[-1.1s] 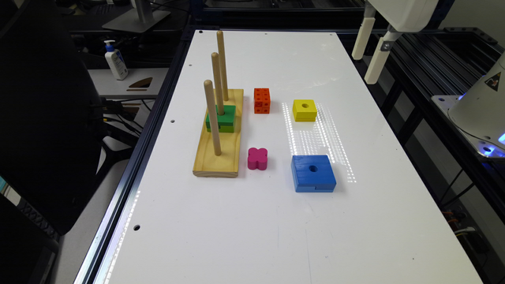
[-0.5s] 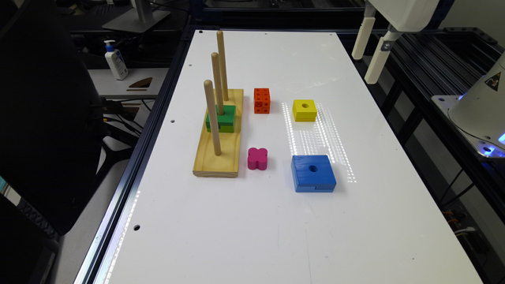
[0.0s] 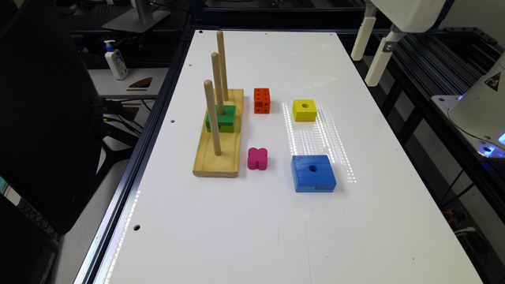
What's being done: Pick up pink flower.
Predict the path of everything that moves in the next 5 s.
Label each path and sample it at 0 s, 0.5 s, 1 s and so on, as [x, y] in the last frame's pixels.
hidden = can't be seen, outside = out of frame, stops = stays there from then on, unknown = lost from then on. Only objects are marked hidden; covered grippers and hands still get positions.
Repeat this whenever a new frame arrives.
gripper: [362, 67] [356, 68] [331, 86] [322, 94] [304, 102] [291, 102] [278, 102] [268, 116] [267, 125] [265, 134] [265, 143]

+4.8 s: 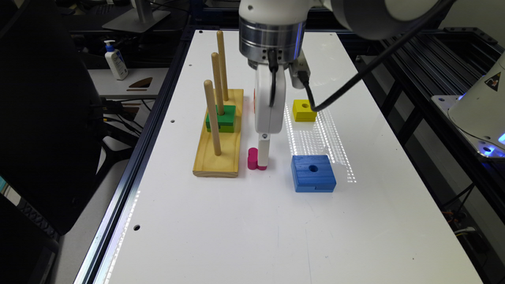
pink flower block: [257, 159] [257, 159] [257, 159] [257, 159] [258, 159] [259, 160] [259, 159] [259, 153] [260, 135] [263, 116] [264, 110]
gripper: [265, 140] [263, 143] [263, 149] [263, 151] [263, 154] [256, 158] [256, 157] [255, 151] [257, 138] [259, 114] [261, 101]

